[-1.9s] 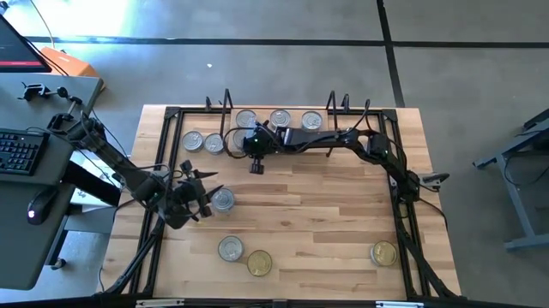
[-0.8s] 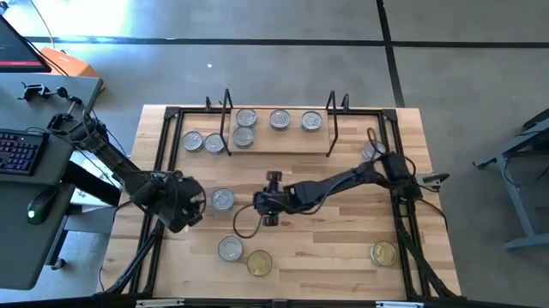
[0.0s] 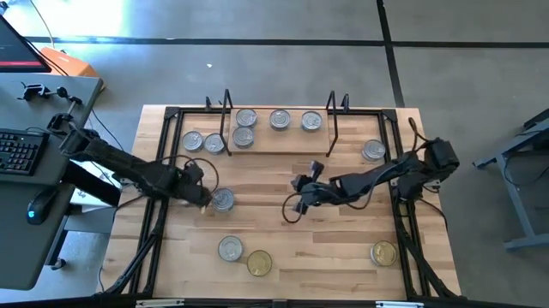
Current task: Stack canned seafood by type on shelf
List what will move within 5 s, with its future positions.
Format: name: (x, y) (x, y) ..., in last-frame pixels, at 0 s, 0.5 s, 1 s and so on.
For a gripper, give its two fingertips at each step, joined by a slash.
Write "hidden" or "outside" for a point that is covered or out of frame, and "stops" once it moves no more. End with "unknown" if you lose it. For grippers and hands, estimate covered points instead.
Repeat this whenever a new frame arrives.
silver seafood can: (222, 200) (223, 200) (245, 208) (246, 209) stops
silver seafood can: (185, 194) (189, 194) hidden hidden (259, 188) (262, 188) (266, 187) (269, 188) (270, 193) stops
robot's left gripper: (196, 190)/(196, 190) (199, 192)/(199, 192) (248, 190)/(248, 190) (241, 186)/(241, 186) (269, 191)/(269, 191) (256, 193)/(256, 193) (260, 185)/(260, 185) (256, 188)/(256, 188) (261, 186)/(261, 186) (254, 176)/(254, 176) (266, 199)/(265, 205)
robot's right gripper: (292, 182)/(292, 182) (291, 189)/(291, 189) (289, 189)/(289, 189) (288, 190)/(288, 190) (286, 191)/(287, 191) (278, 187)/(282, 179) (277, 204)/(278, 196) (286, 186)/(288, 179) (283, 188)/(285, 182) (289, 212)/(290, 205) (290, 212)/(292, 205)

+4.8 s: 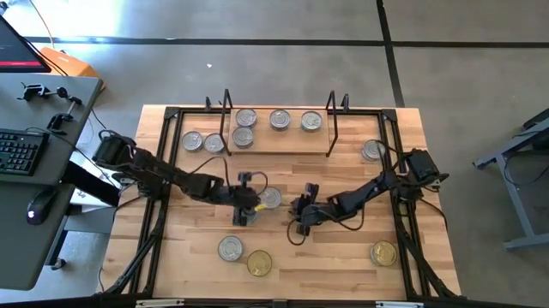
silver seafood can: (270, 198) (273, 196) (276, 194) (280, 188) (285, 172) (282, 146) (279, 140) stops
robot's left gripper: (260, 199)/(260, 200) (270, 200)/(267, 209) (272, 204)/(272, 205) (278, 202)/(278, 202) (285, 177)/(285, 177) (282, 150)/(282, 150) (281, 145)/(281, 149) (272, 155)/(272, 160) (281, 152)/(281, 156) stops
robot's right gripper: (291, 212)/(293, 204) (290, 212)/(291, 204) (292, 211)/(293, 204) (302, 209)/(304, 201) (300, 202)/(303, 195) stops

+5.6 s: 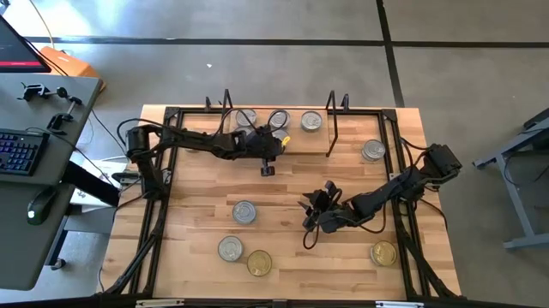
silver seafood can: (244, 212) (244, 212) (245, 212) (251, 211) (256, 210) hidden hidden hidden hidden (257, 195) (259, 193)
robot's left gripper: (281, 150)/(281, 153) (288, 181)/(287, 184) (280, 196)/(280, 199) (239, 204)/(239, 208) (238, 215)/(238, 216) (260, 206)/(260, 206) (263, 206)/(263, 206) (264, 206)/(264, 206) (251, 207)/(251, 207) (236, 204)/(236, 204) (250, 191)/(250, 191)
robot's right gripper: (299, 202)/(303, 196) (313, 218)/(316, 210) (320, 242)/(321, 234) (293, 219)/(294, 211) (269, 204)/(271, 197) (276, 204)/(278, 197) (278, 202)/(280, 196) (278, 204)/(280, 197) (271, 201)/(274, 194) (268, 199)/(271, 192) (277, 202)/(279, 194)

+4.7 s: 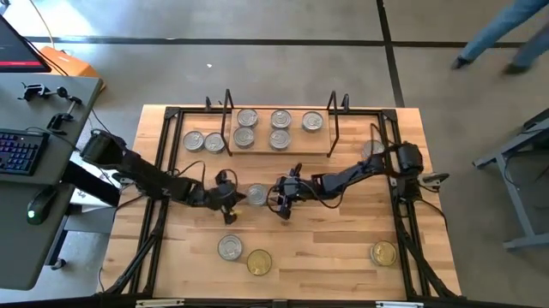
silver seafood can: (257, 195) (259, 193) (264, 197) (271, 205) (274, 207) stops
robot's left gripper: (246, 197)/(246, 197) (246, 194)/(246, 194) (252, 196)/(252, 196) (263, 186)/(263, 187) (259, 192)/(259, 192) (259, 192)/(259, 192) (260, 191)/(260, 191) (263, 188)/(263, 188) (263, 188)/(263, 188) (261, 206)/(261, 206) (264, 217)/(264, 217)
robot's right gripper: (271, 200)/(273, 193) (277, 189)/(279, 184) (274, 189)/(274, 189) (295, 215)/(295, 215) (296, 214)/(296, 214) (295, 213)/(295, 213) (294, 213)/(294, 213) (287, 212)/(287, 212) (286, 210)/(286, 210) (286, 214)/(285, 206) (286, 204)/(288, 196)

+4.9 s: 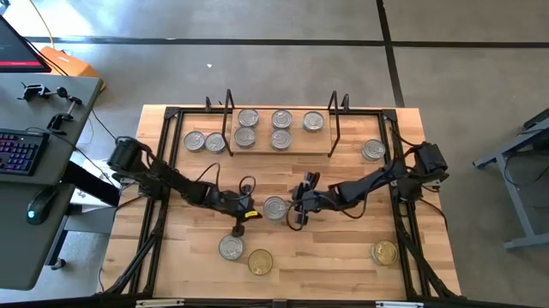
silver seafood can: (274, 209) (280, 210) (280, 209) (280, 209) (286, 205) (285, 205) (281, 201) stops
robot's left gripper: (262, 218)/(262, 218) (268, 204)/(268, 205) (268, 204)/(268, 204) (268, 204)/(268, 204) (270, 211)/(270, 213) (274, 205)/(272, 214) (274, 206)/(271, 213) (274, 202)/(270, 211) (273, 198)/(268, 206) stops
robot's right gripper: (287, 200)/(289, 193) (291, 221)/(292, 213) (291, 230)/(290, 222) (289, 221)/(288, 216) (290, 218)/(290, 217) (286, 216)/(286, 216) (282, 210)/(282, 210) (279, 208)/(279, 208) (278, 207)/(278, 207) (278, 212)/(278, 208) (282, 219)/(280, 203)

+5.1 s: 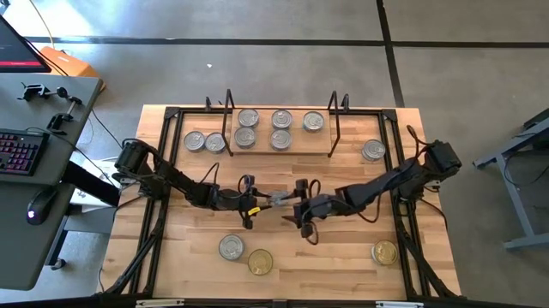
silver seafood can: (280, 199) (288, 202) (296, 204) (301, 178) (305, 153) (311, 143) stops
robot's left gripper: (272, 198)/(271, 205) (276, 199)/(276, 207) (277, 200)/(277, 210) (261, 191)/(262, 203) (253, 191)/(254, 202) (253, 190)/(255, 201) (253, 190)/(255, 201) (253, 190)/(254, 201) (253, 190)/(255, 201) (244, 173)/(247, 184) (234, 167)/(239, 178)
robot's right gripper: (283, 216)/(281, 200) (283, 212)/(280, 197) (292, 208)/(291, 202) (304, 179)/(304, 173) (305, 151)/(305, 146) (310, 154)/(309, 142) (307, 157)/(309, 147) (292, 189)/(292, 189) (339, 243)/(339, 243) (387, 256)/(387, 256) (371, 248)/(371, 248)

